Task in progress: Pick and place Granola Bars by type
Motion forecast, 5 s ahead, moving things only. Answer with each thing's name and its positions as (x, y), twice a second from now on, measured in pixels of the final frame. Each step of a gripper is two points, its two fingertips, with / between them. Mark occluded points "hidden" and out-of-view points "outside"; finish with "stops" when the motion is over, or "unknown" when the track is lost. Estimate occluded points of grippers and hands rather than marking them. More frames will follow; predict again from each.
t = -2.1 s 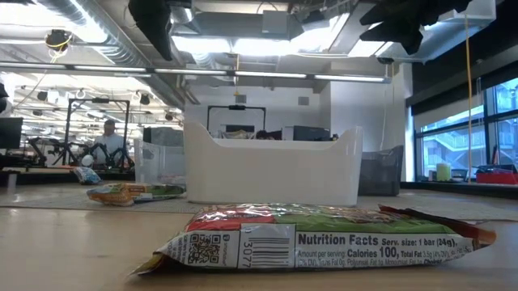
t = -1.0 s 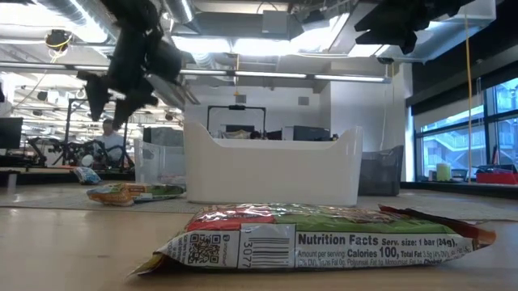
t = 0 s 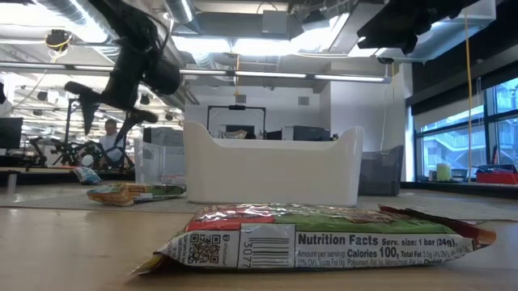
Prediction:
blue granola bar: (87, 175) (82, 175) (81, 176) (85, 177) (87, 175) (87, 169) (109, 144) (179, 57) (226, 13) (253, 11) (257, 11)
robot's left gripper: (85, 134)/(112, 144) (60, 166)/(91, 175) (64, 180)/(94, 186) (73, 182)/(91, 185) (75, 181)/(89, 184) (77, 178)/(89, 180) (112, 148)/(122, 147) (208, 46)/(211, 38) (237, 3)/outside outside outside
robot's right gripper: (358, 36)/(358, 47) (359, 38)/(358, 48) (359, 39)/(358, 47) (359, 39)/(358, 47) (359, 39)/(358, 47) (359, 38)/(358, 47) (359, 38)/(358, 47) outside/(338, 10) outside outside outside

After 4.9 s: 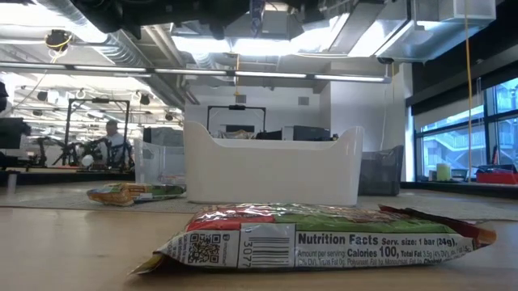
blue granola bar: (257, 11) (257, 11) (257, 11) (257, 12) (256, 14) (256, 16) (265, 36) (288, 70) (325, 116) hidden hidden
robot's left gripper: outside outside outside outside (264, 2)/outside (264, 14)/(264, 4) (250, 20)/(251, 10) (226, 38)/(226, 30) stops
robot's right gripper: outside outside outside outside outside outside outside (277, 54)/(279, 60) (315, 120)/(318, 123) (321, 153)/(323, 154) (321, 158)/(324, 159)

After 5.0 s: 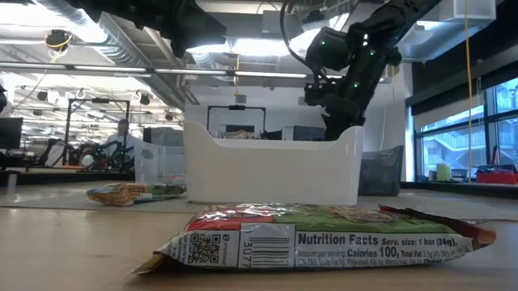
robot's left gripper: (226, 42)/(227, 34) (226, 42)/(227, 34) (227, 42)/(228, 31) (227, 44)/(230, 22) (179, 88)/(190, 75) (151, 143)/(168, 134) (135, 174)/(154, 168) (124, 197)/(144, 197) (124, 198)/(145, 196) (121, 200)/(139, 198) (124, 200)/(136, 199)
robot's right gripper: (321, 158)/(324, 159) (333, 136)/(338, 139) (357, 91)/(358, 99) (360, 90)/(361, 98) (360, 90)/(362, 98) (360, 90)/(361, 98) (358, 89)/(360, 98) (352, 85)/(354, 94) stops

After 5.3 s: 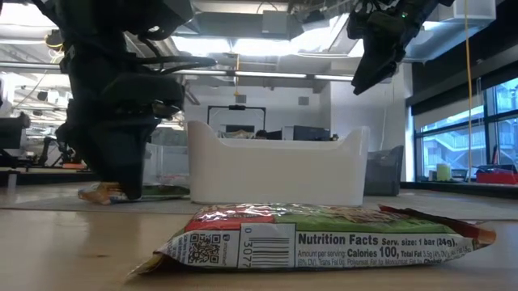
orange and green granola bar: (132, 192) (154, 127) (228, 57) (270, 96) (274, 150) (276, 147) (278, 145) hidden hidden hidden hidden
robot's left gripper: (121, 198)/(133, 197) (140, 139)/(151, 133) (221, 60)/(227, 51) (256, 112)/(257, 107) (251, 158)/(251, 157) (264, 154)/(266, 152) (263, 154)/(265, 153) (263, 153)/(265, 151) (276, 94)/(280, 83) (275, 88)/(280, 75) (276, 87)/(282, 73)
robot's right gripper: (352, 86)/(354, 94) (352, 86)/(354, 94) (352, 85)/(354, 94) (351, 84)/(354, 93) (347, 82)/(350, 91) (357, 47)/(365, 61) (418, 23)/(429, 47) outside outside outside outside

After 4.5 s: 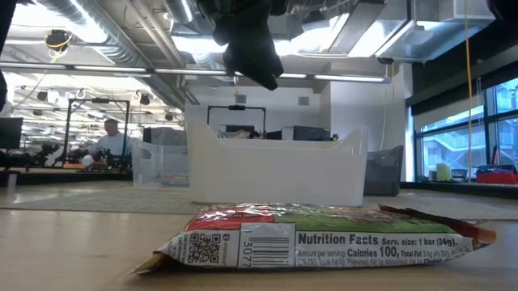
robot's left gripper: (275, 88)/(280, 75) (276, 87)/(282, 73) (282, 83)/(289, 69) (282, 84)/(288, 69) (281, 84)/(288, 69) (281, 84)/(288, 69) (283, 76)/(288, 62) (333, 5)/outside outside outside outside

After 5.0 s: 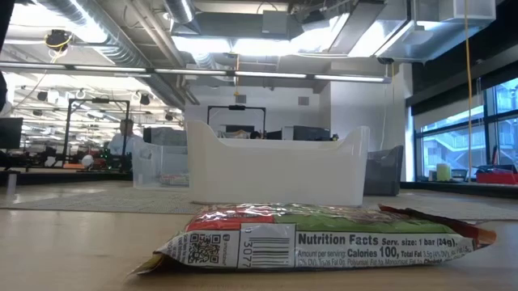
red and silver granola bar: hidden hidden hidden hidden (290, 15) (241, 95) (217, 121) (196, 145) (191, 156) (190, 160) (186, 169)
robot's left gripper: outside outside outside outside (328, 5)/outside (237, 107)/(243, 106) (205, 138)/(211, 137) (194, 155)/(200, 156) (187, 163)/(193, 165) (191, 163)/(197, 164) (202, 144)/(211, 143)
robot's right gripper: outside outside outside outside outside outside (360, 18)/(369, 30) (348, 34)/(358, 42) (338, 37)/(348, 41) stops

